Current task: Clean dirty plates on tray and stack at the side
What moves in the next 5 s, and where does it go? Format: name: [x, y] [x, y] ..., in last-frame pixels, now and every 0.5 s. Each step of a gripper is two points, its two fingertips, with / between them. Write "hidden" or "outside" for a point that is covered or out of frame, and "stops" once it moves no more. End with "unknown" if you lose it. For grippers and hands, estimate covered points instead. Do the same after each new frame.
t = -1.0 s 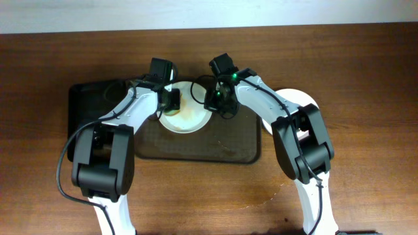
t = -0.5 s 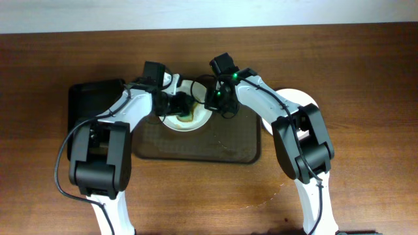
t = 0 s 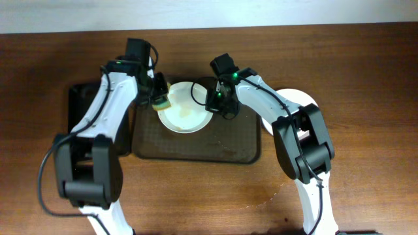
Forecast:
white plate: [185, 108] [217, 105] [248, 103] [274, 102] [285, 107] [290, 109] stops
green and yellow sponge: [161, 97] [157, 98] [153, 99] [144, 101] [114, 106] [109, 121] stops
robot's left gripper: [160, 95]/[160, 95] [148, 91]/[148, 91] [149, 97]/[149, 97] [148, 97]/[148, 97] [120, 99]/[120, 99] [100, 118]/[113, 115] [107, 95]/[134, 83] stops
robot's right gripper: [213, 111]/[213, 111] [246, 94]/[247, 94] [247, 92]/[247, 92] [317, 95]/[318, 95] [299, 116]/[319, 123] [289, 93]/[315, 100] [315, 78]/[348, 85] [342, 111]/[389, 120] [328, 120]/[368, 127] [303, 137]/[335, 139] [299, 140]/[331, 142]

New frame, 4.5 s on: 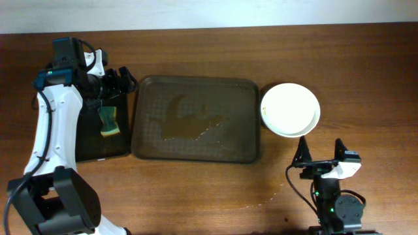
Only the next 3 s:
robot's left gripper: [109, 95]/[136, 83] [109, 95]/[136, 83] [88, 81]/[122, 74] [78, 139]/[118, 134] [97, 149]/[134, 149] stops

